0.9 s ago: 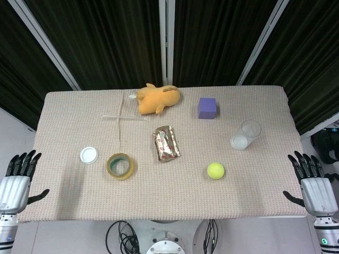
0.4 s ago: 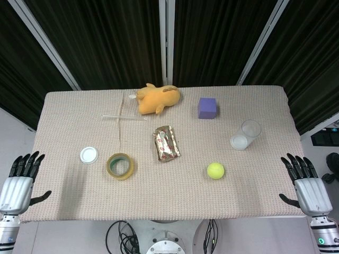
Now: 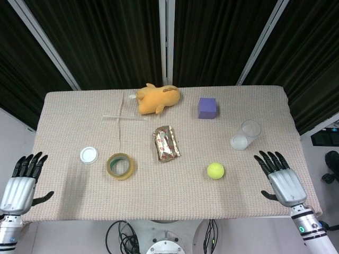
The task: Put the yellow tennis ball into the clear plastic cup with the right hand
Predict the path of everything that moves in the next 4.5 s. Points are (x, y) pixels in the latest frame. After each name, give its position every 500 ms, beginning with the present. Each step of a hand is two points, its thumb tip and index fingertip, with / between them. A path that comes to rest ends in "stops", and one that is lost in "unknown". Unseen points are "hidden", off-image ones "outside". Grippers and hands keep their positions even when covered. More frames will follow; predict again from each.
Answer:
yellow tennis ball: (216, 171) (216, 171) (216, 171) (217, 171) (218, 157) (246, 138) (260, 127) (251, 132) (242, 139) (242, 141)
left robot hand: (53, 192)/(47, 156) (53, 192)/(48, 156) (50, 192)/(43, 156) (48, 192)/(41, 156) (47, 192)/(39, 155) (46, 191)/(38, 155) (46, 191)/(38, 155) (45, 191)/(37, 155) stops
right robot hand: (262, 192)/(254, 156) (226, 181)/(213, 151) (217, 181)/(204, 154) (217, 179)/(210, 162) (218, 167)/(212, 148) (243, 148)/(242, 128) (256, 137)/(257, 117) (253, 138)/(253, 114) (263, 144)/(266, 112) (279, 152)/(286, 117)
human hand: outside outside (19, 125)/(24, 125) (20, 116)/(24, 117) (11, 155)/(16, 153) (13, 142)/(18, 141) (14, 125)/(18, 126) (17, 116)/(21, 118) (22, 124)/(25, 126) (21, 126)/(24, 128)

